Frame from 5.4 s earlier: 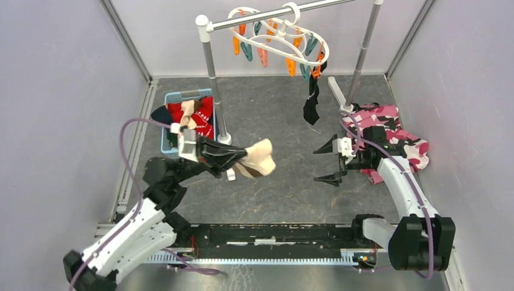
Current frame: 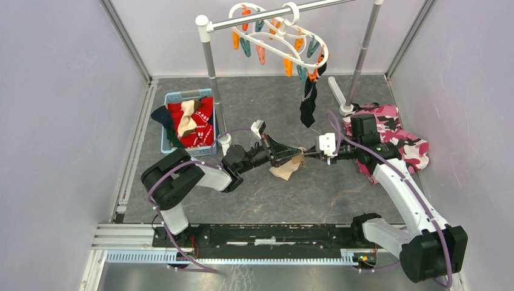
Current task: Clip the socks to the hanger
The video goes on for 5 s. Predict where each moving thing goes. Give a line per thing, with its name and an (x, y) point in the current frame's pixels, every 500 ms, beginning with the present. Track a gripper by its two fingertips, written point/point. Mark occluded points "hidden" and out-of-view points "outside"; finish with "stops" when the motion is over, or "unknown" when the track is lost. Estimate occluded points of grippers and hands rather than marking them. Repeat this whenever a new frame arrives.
robot's left gripper: (301, 150)/(301, 150) (295, 148)/(295, 148) (299, 148)/(299, 148) (292, 153)/(292, 150) (268, 144)/(276, 152) (263, 155)/(274, 178) (281, 152)/(288, 174) (292, 157)/(294, 164) (295, 163)/(295, 163) (290, 160)/(290, 160) (293, 159)/(293, 159)
robot's right gripper: (303, 155)/(303, 153) (304, 163)/(304, 145) (301, 152)/(301, 145) (301, 149)/(301, 149) (302, 153)/(302, 153) (302, 156)/(302, 156) (301, 159)/(301, 159) (301, 161)/(301, 161) (302, 164)/(301, 157) (305, 167)/(303, 147) (305, 164)/(303, 140)

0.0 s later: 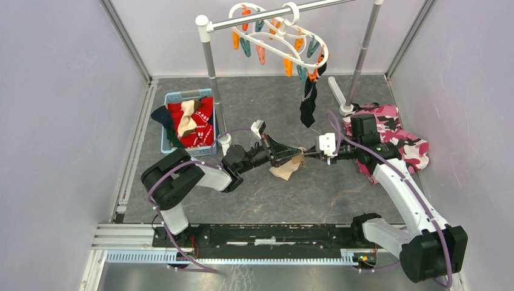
robot's left gripper: (301, 150)/(301, 150) (295, 148)/(295, 148) (299, 148)/(299, 148) (292, 153)/(292, 150) (268, 144)/(276, 152) (263, 155)/(274, 178) (281, 152)/(288, 174) (292, 157)/(294, 164) (295, 163)/(295, 163) (290, 160)/(290, 160) (293, 159)/(293, 159)
robot's right gripper: (303, 155)/(303, 153) (304, 163)/(304, 145) (301, 152)/(301, 145) (301, 149)/(301, 149) (302, 153)/(302, 153) (302, 156)/(302, 156) (301, 159)/(301, 159) (301, 161)/(301, 161) (302, 164)/(301, 157) (305, 167)/(303, 147) (305, 164)/(303, 140)

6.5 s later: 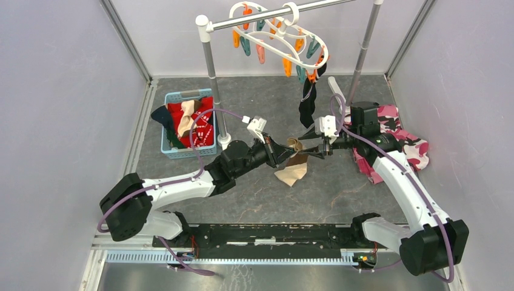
robot's left gripper: (295, 150)/(295, 150) (295, 150)/(295, 150) (292, 152)/(295, 154) (284, 150)/(290, 166) (292, 156)/(295, 164) (294, 157)/(294, 157) (282, 141)/(293, 154) (272, 108)/(286, 119) (282, 130)/(290, 145) (292, 148)/(299, 164) (295, 146)/(295, 146)
robot's right gripper: (299, 151)/(298, 139) (301, 147)/(302, 134) (301, 143)/(301, 143) (301, 152)/(301, 152) (301, 153)/(301, 153) (301, 154)/(301, 154) (305, 150)/(305, 150) (307, 146)/(307, 146) (309, 144)/(309, 144) (306, 148)/(306, 148) (306, 153)/(306, 153)

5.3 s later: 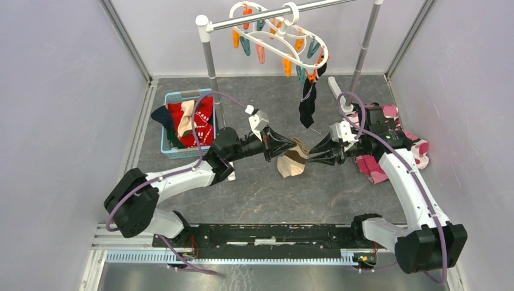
beige and brown striped sock: (292, 160) (294, 161) (297, 162) (299, 163) (299, 162) (299, 162) (299, 162) (299, 162) (299, 162) (299, 162) (302, 154)
robot's left gripper: (296, 143)/(296, 143) (298, 145)/(298, 145) (304, 139)/(307, 146) (276, 127)/(288, 138) (277, 109)/(291, 118) (290, 83)/(304, 86) (293, 77)/(305, 78) (297, 73)/(307, 74) (298, 67)/(308, 67) stops
robot's right gripper: (306, 159)/(305, 153) (305, 152)/(305, 152) (305, 153)/(305, 153) (306, 151)/(306, 151) (306, 150)/(306, 150) (306, 148)/(306, 148) (307, 148)/(307, 148) (307, 148)/(307, 148) (307, 148)/(307, 148) (307, 148)/(307, 148) (308, 141)/(308, 141)

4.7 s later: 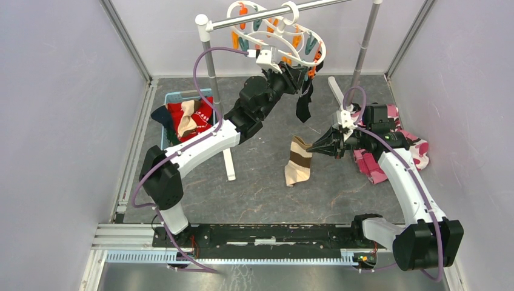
beige and brown striped sock: (299, 162) (302, 150) (295, 133) (287, 125) (294, 115) (291, 120) (291, 121) (290, 123) (290, 123) (287, 122) (277, 123)
robot's left gripper: (301, 67)/(307, 68) (296, 68)/(302, 68) (292, 68)/(297, 68) (291, 68)/(297, 68) (290, 68)/(296, 68) (286, 66)/(292, 66) (283, 65)/(289, 65) (282, 66)/(292, 66) (290, 67)/(291, 67) stops
robot's right gripper: (307, 148)/(307, 148) (309, 127)/(309, 127) (303, 106)/(303, 106) (281, 114)/(281, 114) (298, 97)/(298, 97) (297, 101)/(297, 101) (296, 104)/(296, 104) (295, 105)/(295, 105) (295, 105)/(295, 105) (292, 102)/(292, 102) (284, 96)/(284, 96)

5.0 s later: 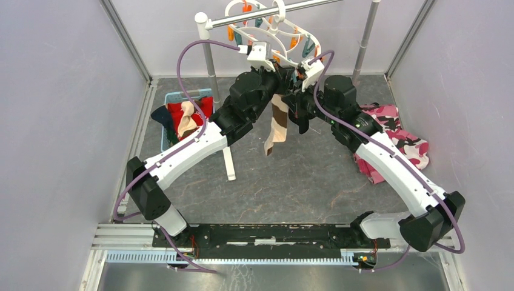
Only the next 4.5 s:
beige and brown striped sock: (277, 123) (289, 114) (295, 110) (295, 109) (294, 109) (293, 110) (292, 111) (292, 113) stops
white round hanger with colored clips: (273, 35) (272, 36) (271, 37) (271, 39) (271, 40) (271, 41) (271, 42) (272, 44) stops
robot's right gripper: (284, 97)/(284, 97) (305, 86)/(305, 86) (296, 87)/(296, 87) (300, 86)/(300, 86) (296, 86)/(296, 86) (296, 85)/(296, 85) (297, 88)/(297, 88) (297, 91)/(297, 91) (299, 90)/(299, 90) (301, 88)/(301, 88)

